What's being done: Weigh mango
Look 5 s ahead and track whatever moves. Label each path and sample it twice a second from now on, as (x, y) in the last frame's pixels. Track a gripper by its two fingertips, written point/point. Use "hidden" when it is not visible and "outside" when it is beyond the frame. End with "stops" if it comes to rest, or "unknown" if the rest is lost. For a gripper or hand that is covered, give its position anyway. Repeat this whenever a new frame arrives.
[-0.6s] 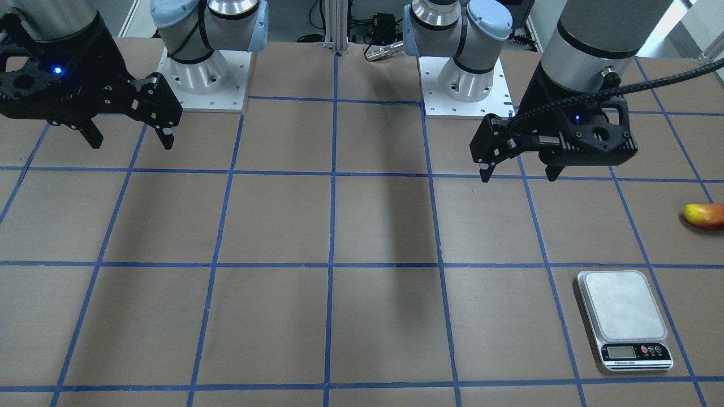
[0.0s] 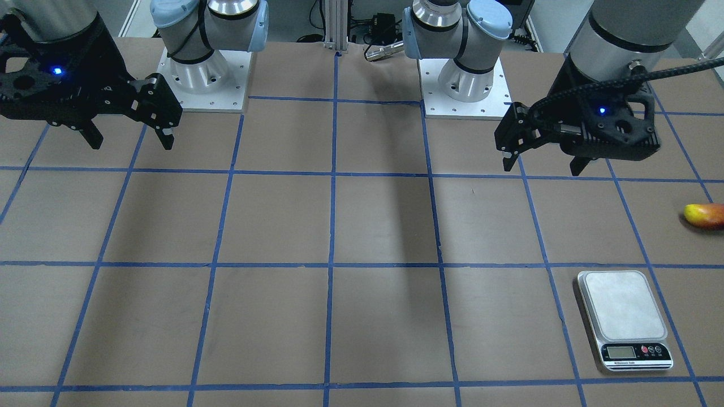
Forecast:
red-yellow mango: (712, 216) (712, 216) (712, 216) (712, 216) (712, 216) (712, 216) (712, 216) (715, 214) (720, 212) (723, 215) (720, 238)
robot's left gripper: (573, 171)/(511, 166) (675, 167)/(612, 149) outside/(711, 142) outside outside outside (721, 235)/(709, 204) (710, 238)/(700, 208) (712, 233)/(705, 212) outside outside

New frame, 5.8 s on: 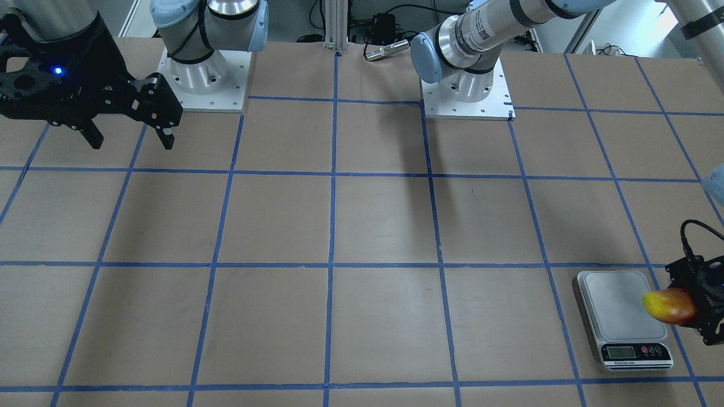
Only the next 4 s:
red-yellow mango: (675, 306) (662, 308) (648, 310) (637, 312) stops
robot's left gripper: (680, 324)/(665, 295) (646, 330)/(634, 302) (634, 329)/(623, 301) (640, 333)/(624, 296) (670, 301)/(648, 257) (678, 218)/(649, 174) (650, 154)/(611, 117) (614, 147)/(564, 124) (552, 151)/(498, 140)

